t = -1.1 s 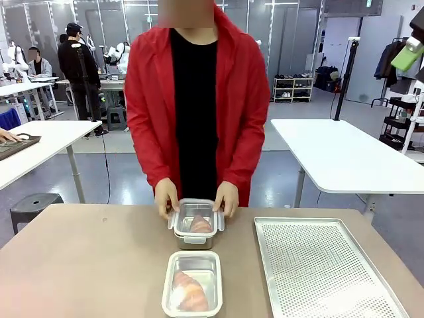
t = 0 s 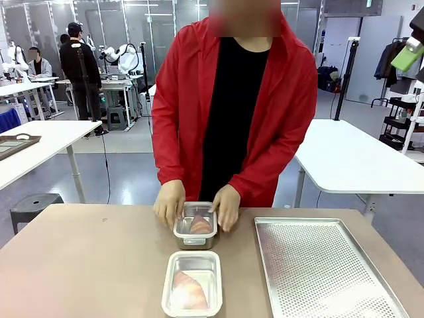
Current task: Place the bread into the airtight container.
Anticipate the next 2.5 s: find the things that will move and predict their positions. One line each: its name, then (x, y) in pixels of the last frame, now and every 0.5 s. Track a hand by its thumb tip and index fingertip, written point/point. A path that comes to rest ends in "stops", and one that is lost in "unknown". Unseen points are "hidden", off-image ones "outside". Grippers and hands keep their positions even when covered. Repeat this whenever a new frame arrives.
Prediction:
human hand on the left: (180, 216)/(172, 228) (194, 238)/(189, 247) (178, 201)/(176, 211) (178, 201)/(175, 210) (178, 201)/(174, 208) (178, 201)/(173, 207)
human hand on the right: (211, 211)/(220, 227) (195, 203)/(194, 213) (231, 177)/(242, 194) (232, 186)/(241, 199) (234, 195)/(240, 204) (235, 204)/(239, 209)

